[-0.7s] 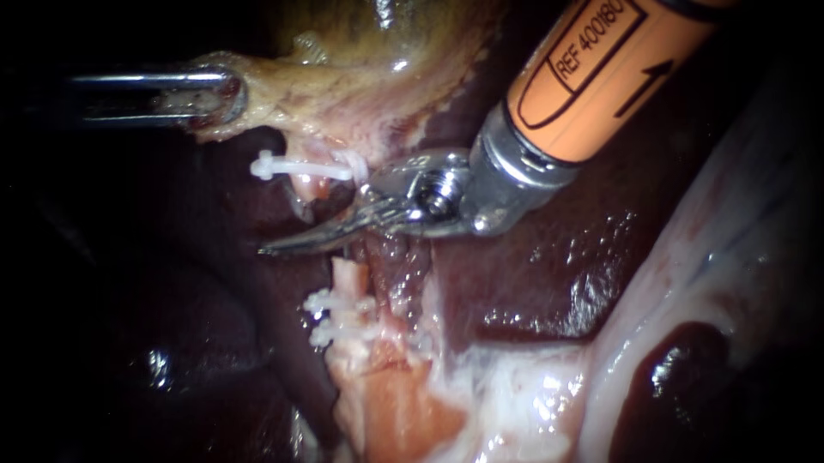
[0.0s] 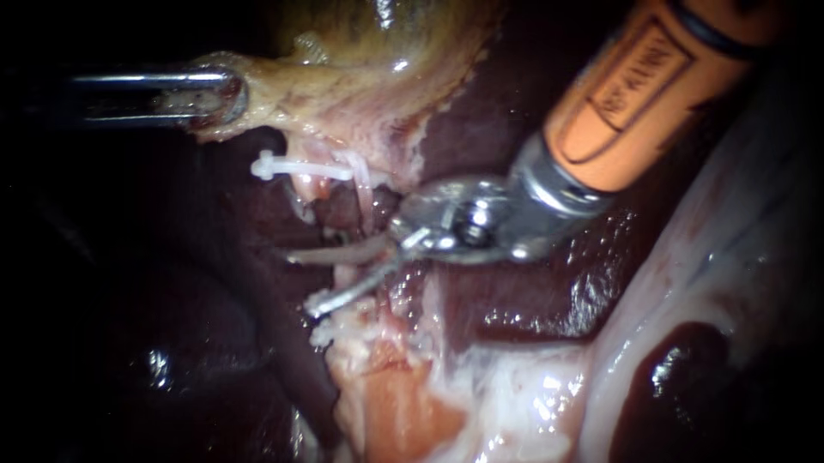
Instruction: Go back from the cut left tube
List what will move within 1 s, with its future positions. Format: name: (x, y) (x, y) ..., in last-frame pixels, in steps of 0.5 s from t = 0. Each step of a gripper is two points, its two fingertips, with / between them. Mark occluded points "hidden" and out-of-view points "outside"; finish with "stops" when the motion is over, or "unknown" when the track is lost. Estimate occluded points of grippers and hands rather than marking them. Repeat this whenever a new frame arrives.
left gripper: (245, 90)/(242, 105) (244, 90)/(242, 105) (275, 92)/(272, 108)
right gripper: (285, 256)/(312, 314) (465, 233)/(474, 314) (505, 222)/(510, 306)

